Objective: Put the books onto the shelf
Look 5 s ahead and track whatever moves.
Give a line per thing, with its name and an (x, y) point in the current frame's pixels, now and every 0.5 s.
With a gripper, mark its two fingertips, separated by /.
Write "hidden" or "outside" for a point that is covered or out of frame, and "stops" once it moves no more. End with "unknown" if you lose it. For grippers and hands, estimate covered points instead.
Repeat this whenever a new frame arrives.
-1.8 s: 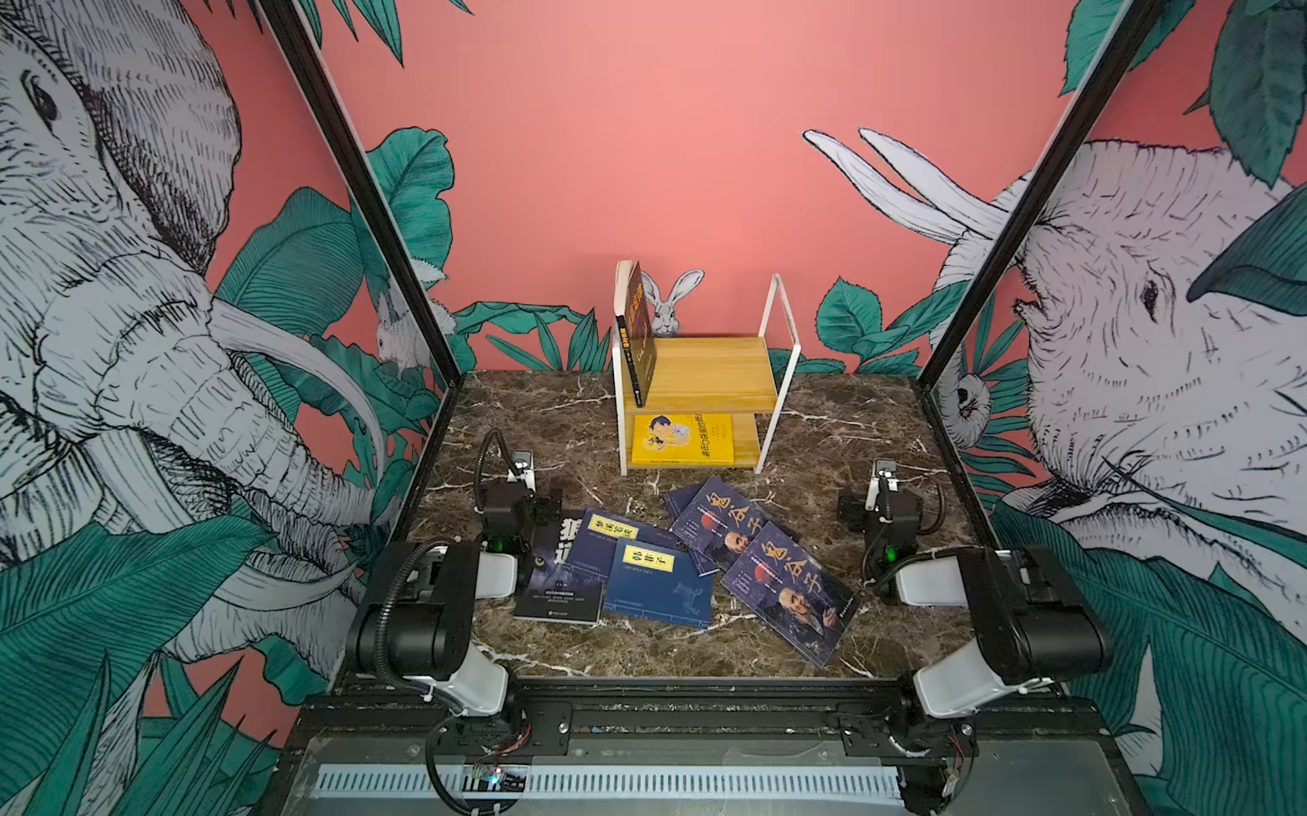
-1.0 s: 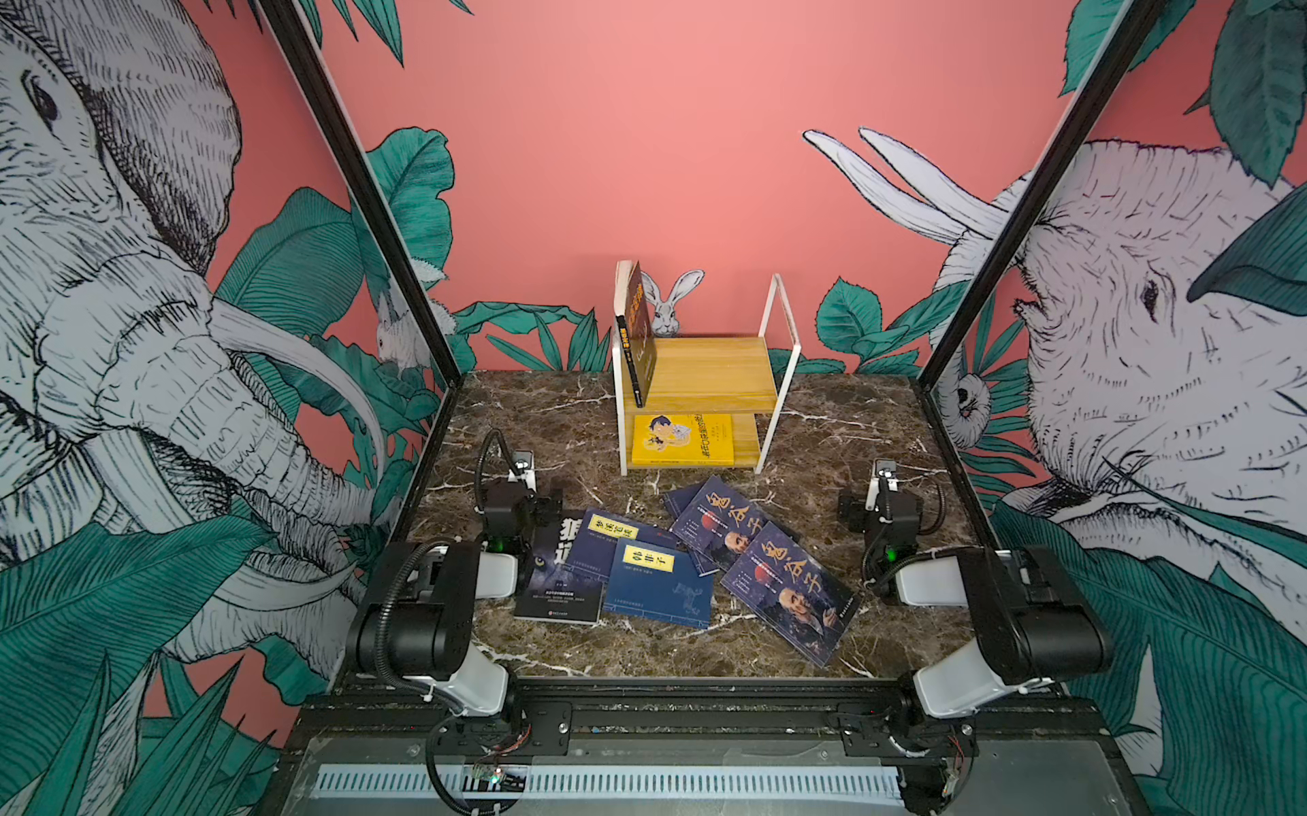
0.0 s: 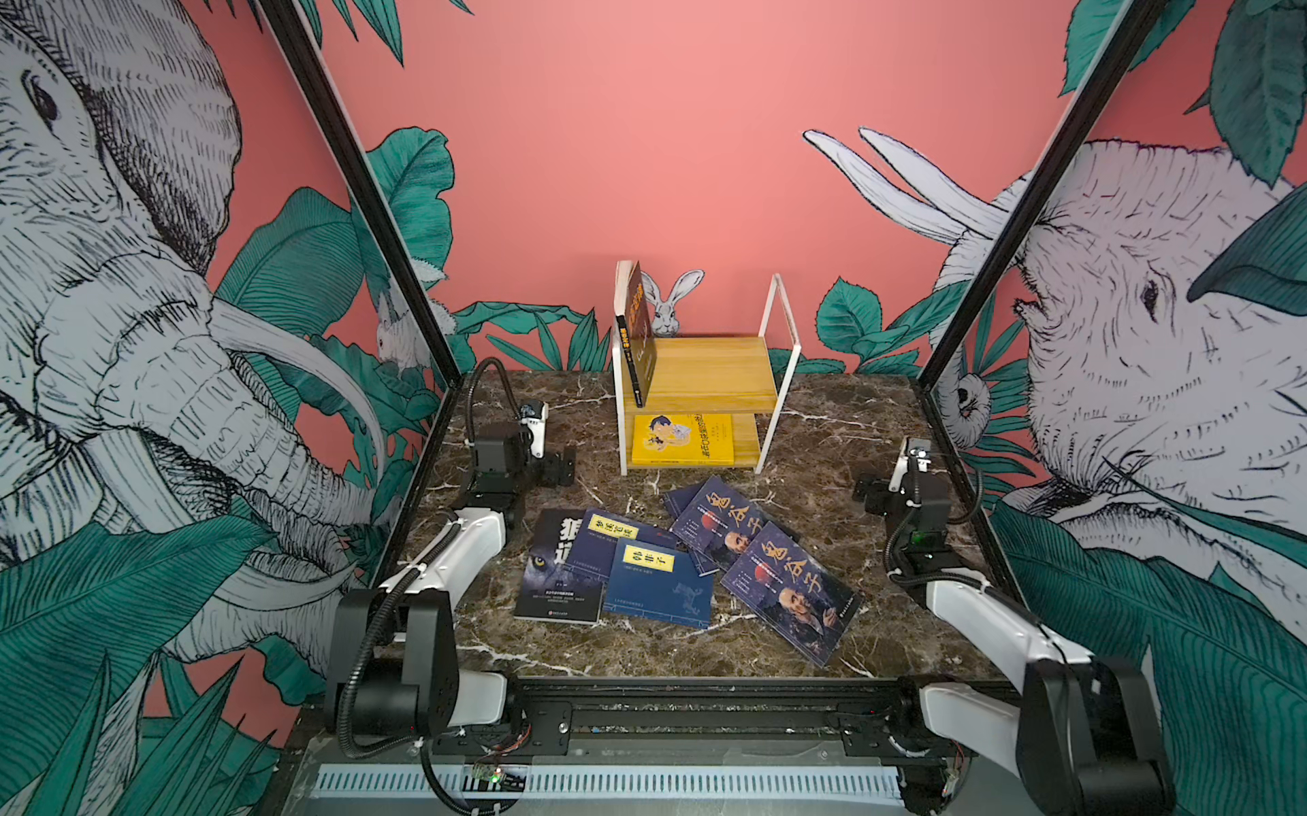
purple portrait book: (792, 592) (792, 592) (792, 592) (792, 592) (792, 592) (793, 592) (795, 591) (795, 583) (779, 550) (747, 509) (727, 490)
left gripper: (570, 453)/(570, 471) (686, 496)/(676, 518) (707, 543)/(696, 569) (739, 561)/(731, 577) (742, 563)/(733, 577) (744, 565)/(736, 577) (745, 564)/(739, 574) (747, 557)/(740, 567) (738, 531)/(732, 541) (707, 496)/(703, 506) (683, 482)/(681, 491)
right gripper: (858, 479)/(858, 498) (852, 506)/(852, 528) (847, 579)/(841, 610) (833, 577)/(833, 606) (827, 574)/(830, 600) (822, 571)/(827, 595) (822, 568)/(826, 589) (816, 553)/(821, 575) (782, 530)/(791, 554) (745, 528)/(755, 548) (720, 525)/(732, 539)

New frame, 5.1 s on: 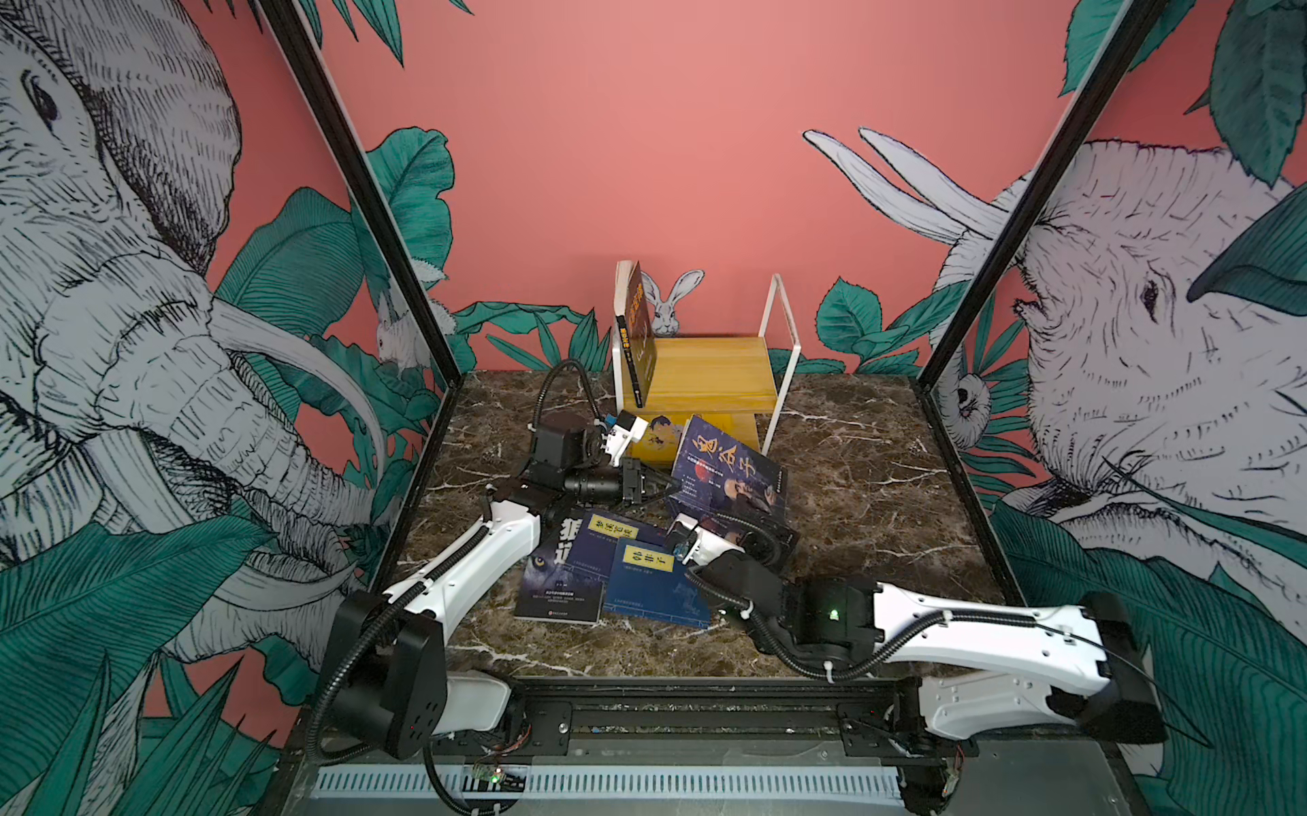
purple portrait book: (727, 488) (727, 483) (727, 483) (729, 473) (736, 463) (725, 423) (709, 375) (694, 336) (684, 335) (676, 334) (671, 333)
left gripper: (682, 481)/(680, 490) (680, 477)/(678, 488) (678, 475)/(676, 486) (666, 469)/(662, 488) (654, 466)/(650, 484) (629, 470)/(622, 496) (601, 476)/(589, 512) (578, 484)/(564, 527) (581, 498)/(564, 542) stops
right gripper: (721, 524)/(735, 537) (723, 514)/(737, 524) (721, 496)/(735, 506) (727, 479)/(740, 487) (737, 473)/(748, 479) (724, 444)/(734, 447) (704, 409)/(716, 410) (686, 381)/(698, 379) (673, 377)/(686, 377) (664, 374)/(676, 374) (659, 372)/(671, 372)

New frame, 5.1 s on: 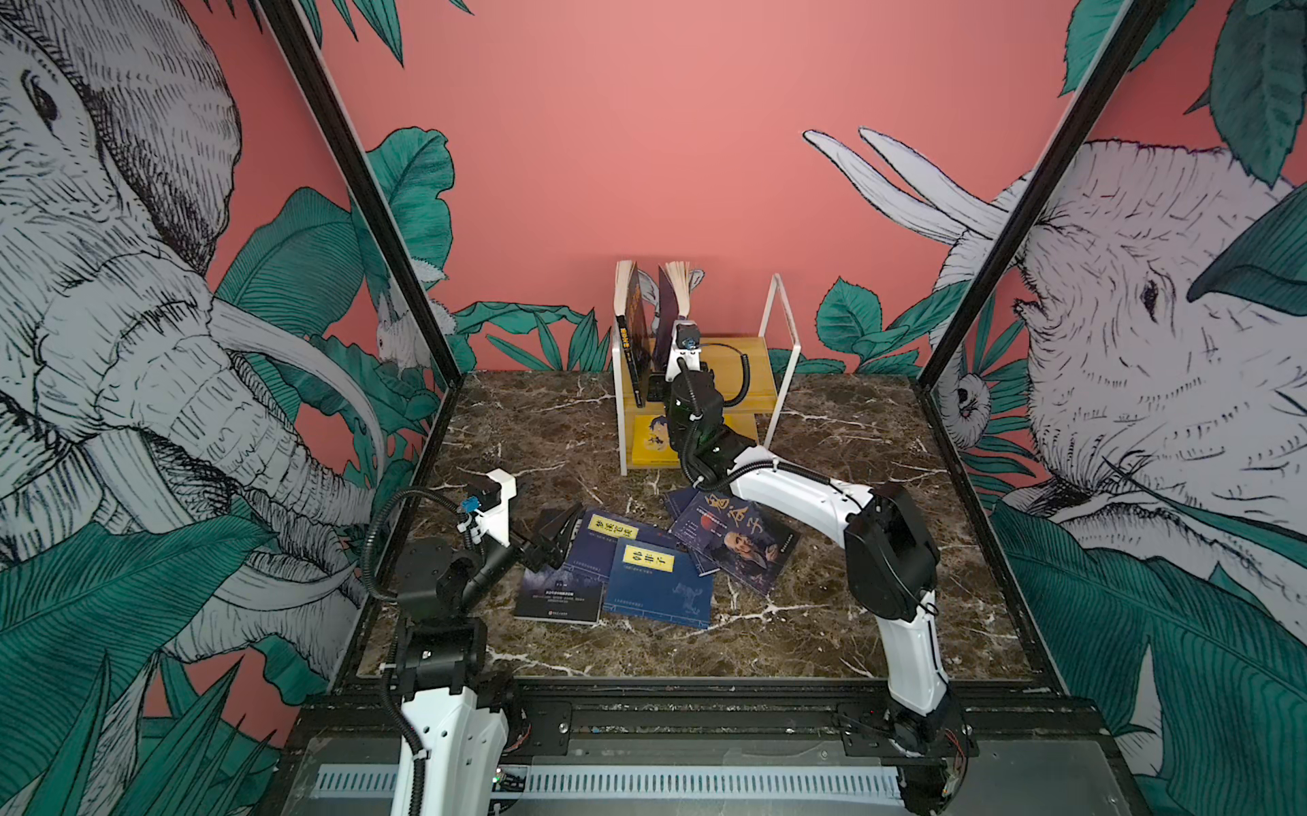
right gripper: (658, 371)/(670, 371) (647, 373)/(662, 373) (639, 379)/(660, 377) (636, 395)/(658, 391) (652, 412)/(666, 406) (653, 412)/(664, 406) (653, 400)/(664, 394) (651, 392)/(662, 386) (656, 388)/(666, 382) (662, 383)/(670, 379) (660, 378)/(668, 373)

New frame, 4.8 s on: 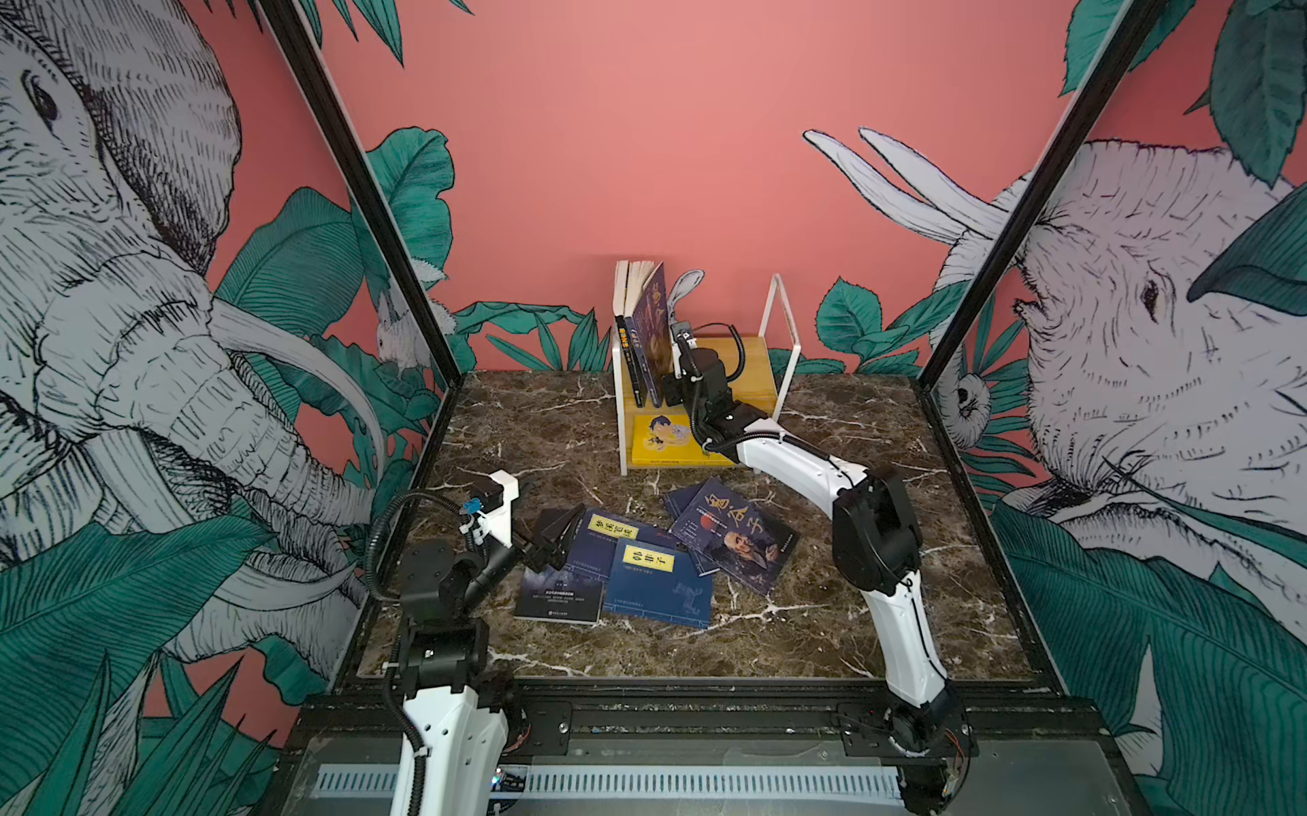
left gripper: (582, 506)/(564, 551) (582, 506)/(564, 551) (582, 506)/(564, 551) (582, 506)/(564, 551) (583, 505)/(564, 550) (586, 502)/(569, 547) (601, 489)/(585, 528) (626, 491)/(612, 524) (654, 497)/(642, 523) (679, 505)/(669, 523) (689, 514)/(682, 524)
right gripper: (662, 379)/(670, 375) (658, 375)/(666, 371) (654, 370)/(662, 366) (655, 364)/(664, 360) (670, 353)/(678, 348) (708, 347)/(718, 345) (757, 443)/(763, 459) (775, 488)/(779, 509) (786, 516)/(787, 538) (791, 539)/(792, 562) (780, 541)/(782, 562)

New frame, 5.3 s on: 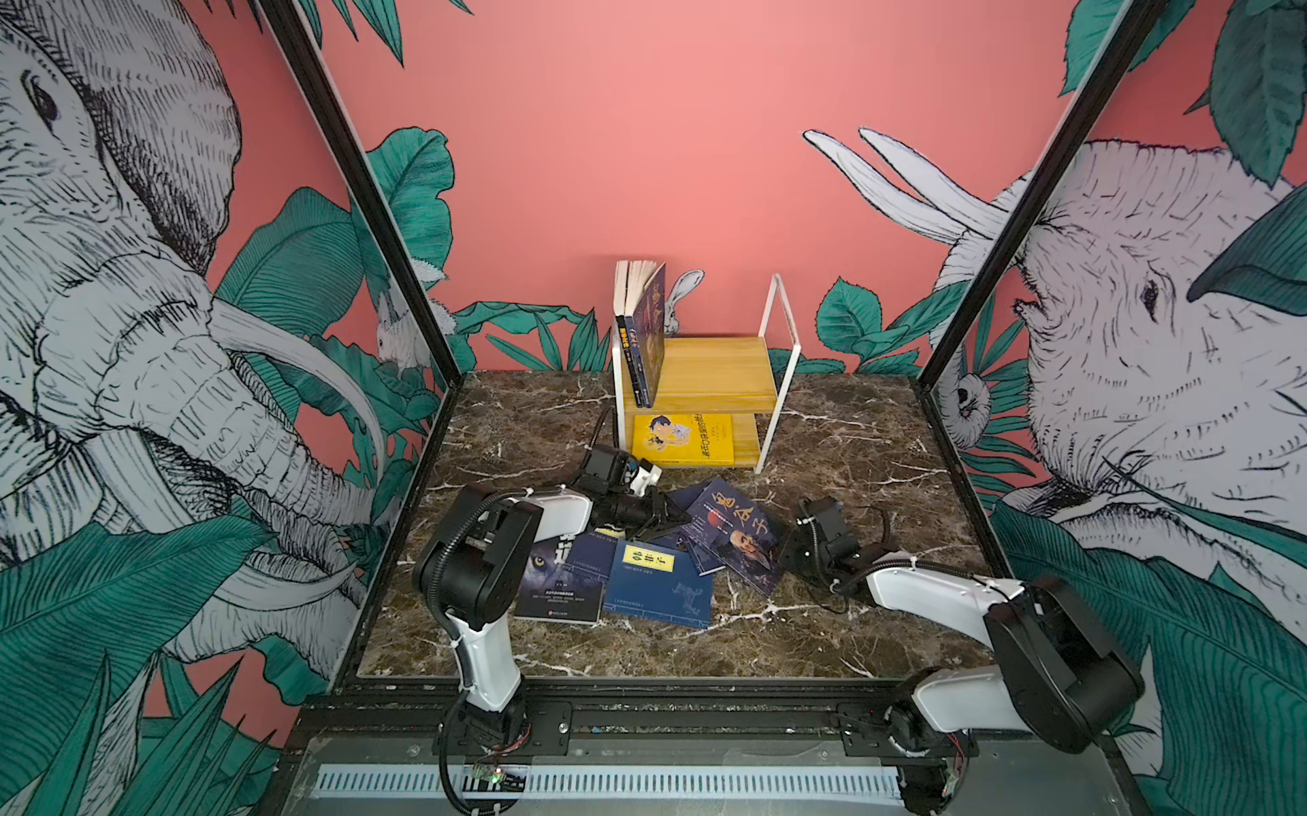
purple portrait book: (737, 534) (739, 534) (740, 533) (736, 528) (722, 521) (700, 492) (683, 480) (677, 482) (690, 473) (719, 454) (738, 395)
left gripper: (692, 516)/(686, 524) (696, 516)/(690, 522) (696, 512)/(690, 519) (691, 505)/(687, 511) (683, 498)/(680, 504) (661, 483)/(659, 489) (644, 470)/(642, 478) (642, 466)/(640, 480) (636, 471)/(630, 491) (627, 483)/(611, 509) (617, 491)/(597, 522)
right gripper: (778, 541)/(780, 561) (778, 541)/(780, 561) (781, 541)/(783, 561) (776, 532)/(779, 553) (749, 511)/(755, 532) (692, 514)/(702, 530) (663, 505)/(677, 511) (664, 504)/(677, 509) (683, 502)/(695, 504) (714, 499)/(727, 498) (730, 455)/(745, 453)

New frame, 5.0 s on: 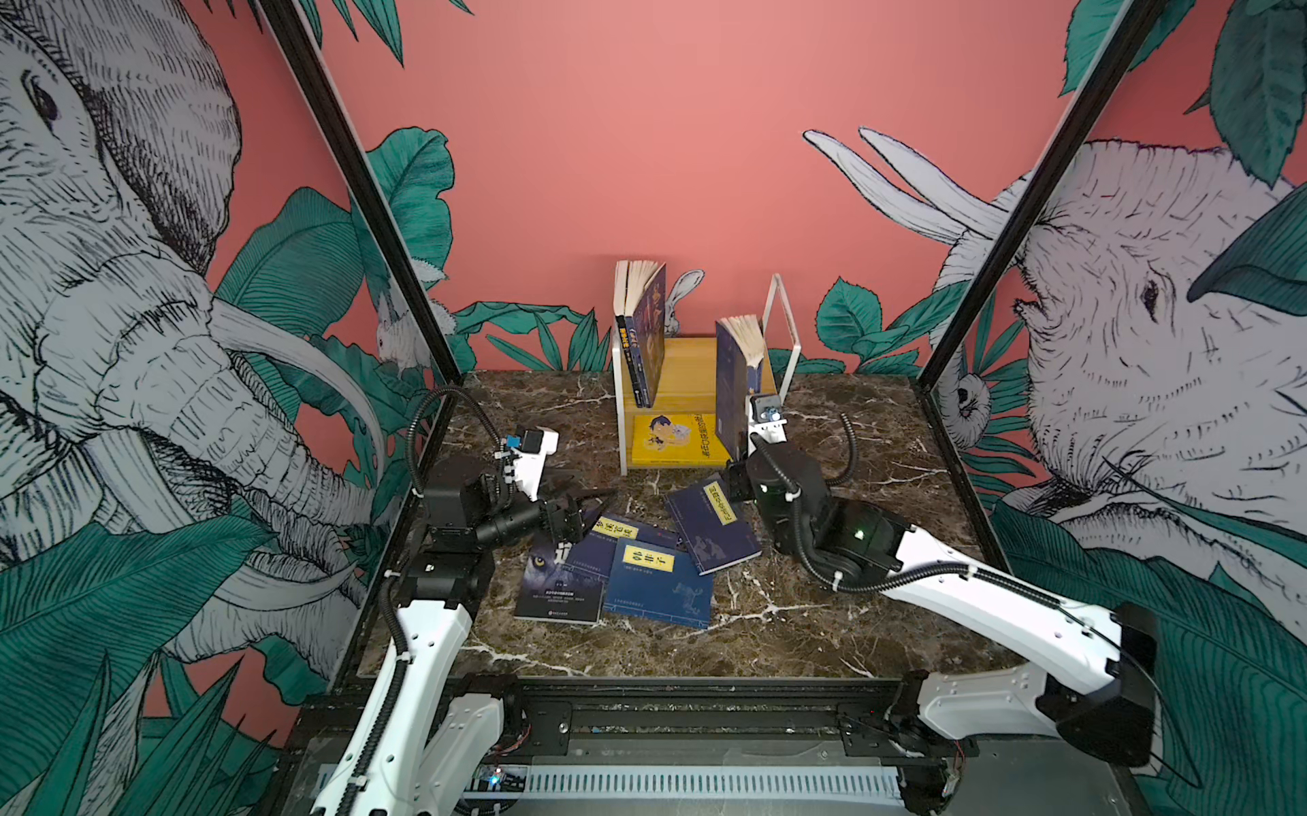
purple portrait book: (739, 390) (705, 335) (684, 326) (681, 330) (674, 330) stops
right gripper: (731, 451)/(745, 449) (694, 393)/(708, 393) (672, 377)/(686, 377) (668, 380)/(682, 380) (660, 381)/(674, 381) (651, 387)/(665, 387) (649, 391)/(665, 389) (647, 388)/(665, 384) (643, 386)/(665, 379) (642, 378)/(667, 370) (641, 367)/(668, 359)

